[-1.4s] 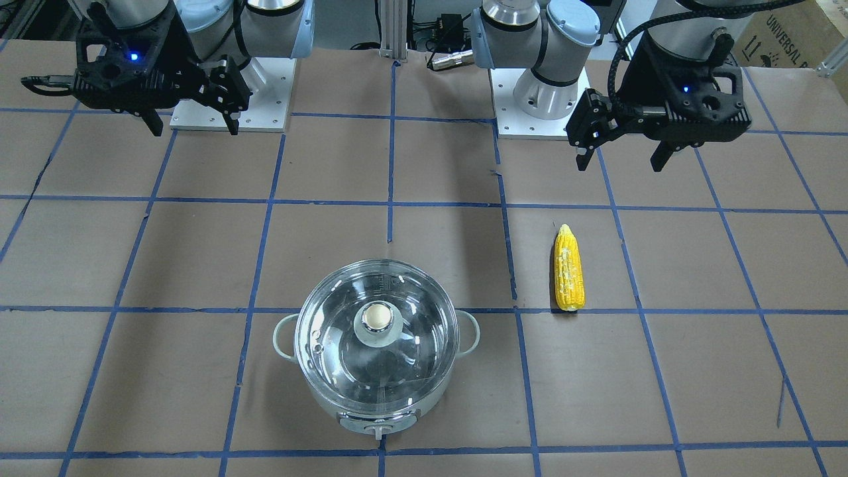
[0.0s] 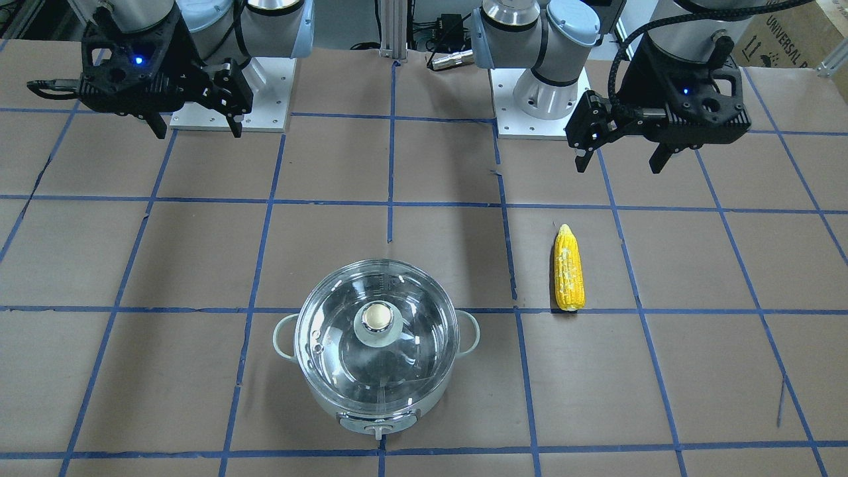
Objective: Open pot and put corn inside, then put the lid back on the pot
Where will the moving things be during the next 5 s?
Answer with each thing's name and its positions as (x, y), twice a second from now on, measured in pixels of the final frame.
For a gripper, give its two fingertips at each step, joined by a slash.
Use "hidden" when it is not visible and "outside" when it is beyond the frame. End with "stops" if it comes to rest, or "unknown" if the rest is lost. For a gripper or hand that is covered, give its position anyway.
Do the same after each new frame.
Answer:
robot's right gripper: (234, 114)/(162, 112) (281, 156)/(213, 157) (339, 206)/(275, 213) (381, 239)/(322, 250) (395, 260)/(338, 270) (401, 271)/(346, 282) (403, 283)/(349, 295) (401, 286)/(352, 297) (391, 291)/(360, 297) (392, 292)/(354, 300) (400, 292)/(341, 306)

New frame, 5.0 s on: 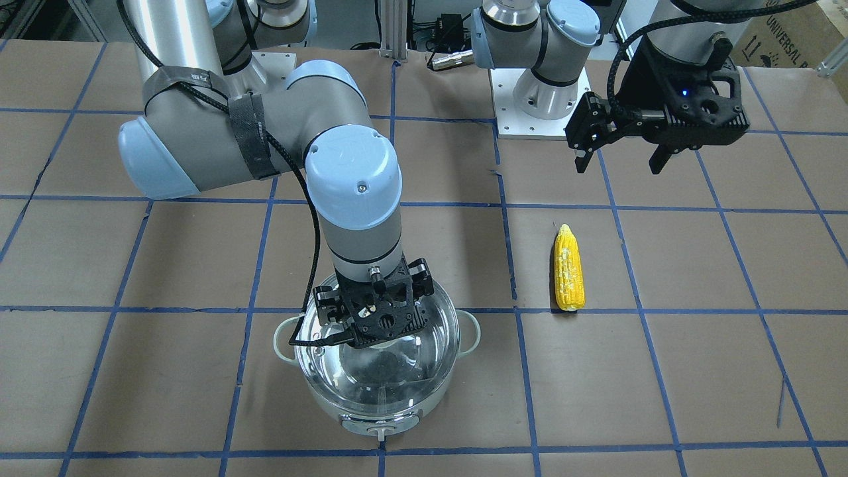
glass pot lid: (378, 334) (378, 334) (378, 334) (374, 337) (350, 337) (246, 286) (134, 227) (107, 229) (81, 265) (74, 284) (75, 294)
robot's left gripper: (649, 170)/(582, 169) (649, 170)/(581, 169) (649, 170)/(581, 170) (651, 171)/(583, 170) (658, 170)/(589, 169) (654, 199)/(590, 196) (639, 246)/(583, 240) (602, 276)/(555, 270) (584, 284)/(541, 279) (574, 282)/(550, 279) (576, 285)/(555, 285)
robot's right gripper: (400, 293)/(341, 307) (399, 299)/(341, 313) (394, 303)/(347, 315) (383, 308)/(352, 316) (365, 309)/(331, 318) (253, 243)/(208, 252) (138, 174)/(85, 181) (105, 186)/(53, 191) (77, 227)/(25, 232) (79, 244)/(27, 248) (83, 252)/(32, 256)

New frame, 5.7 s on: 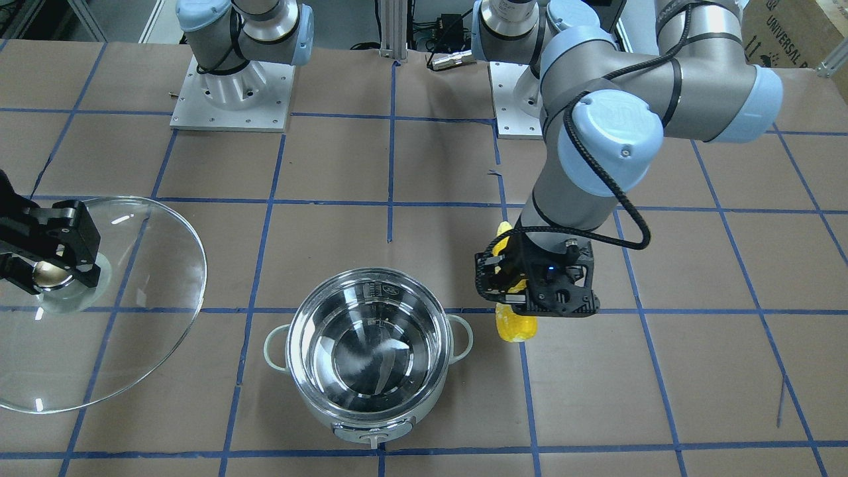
glass pot lid: (78, 305) (80, 308) (94, 314) (117, 320) (140, 327) (202, 338) (280, 352) (336, 360) (356, 359) (374, 357) (372, 354)
yellow corn cob: (511, 282) (443, 321) (408, 341) (398, 347) (387, 352) stops
robot's left gripper: (521, 298)/(502, 297) (449, 330)/(430, 329) (405, 353)/(387, 352) (396, 363)/(368, 361) (419, 356)/(357, 351) (521, 304)/(456, 299) (593, 208)/(530, 208) (610, 182)/(544, 179) stops
robot's right gripper: (84, 260)/(33, 264) (85, 262)/(35, 267) (89, 275)/(39, 279) (91, 272)/(40, 276) (134, 277)/(85, 282) (213, 312)/(167, 316) (293, 330)/(252, 332) (358, 325)/(322, 329) (379, 327)/(345, 331) stops

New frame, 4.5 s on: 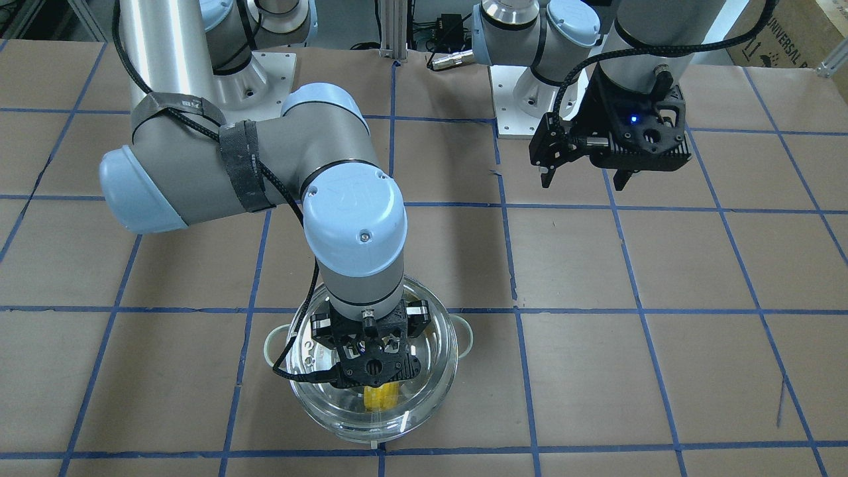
robot's right gripper: (383, 327)/(349, 331) (381, 327)/(348, 330) (379, 324)/(346, 327) (378, 321)/(345, 323) (379, 318)/(345, 321) (379, 317)/(346, 320) (379, 316)/(346, 319) (378, 315)/(345, 318) (378, 315)/(345, 317) (388, 316)/(342, 320) (350, 318)/(284, 324)

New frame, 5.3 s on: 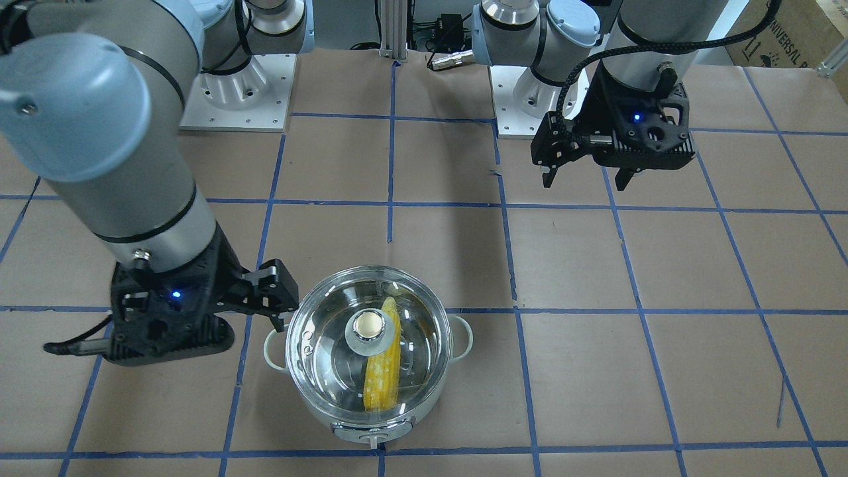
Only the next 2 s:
robot's left gripper: (615, 186)/(549, 184) (616, 186)/(550, 183) (633, 186)/(565, 185) stops
robot's right gripper: (276, 310)/(197, 319) (229, 204)/(148, 209) (226, 118)/(152, 121) (221, 110)/(148, 111) (216, 108)/(141, 108)

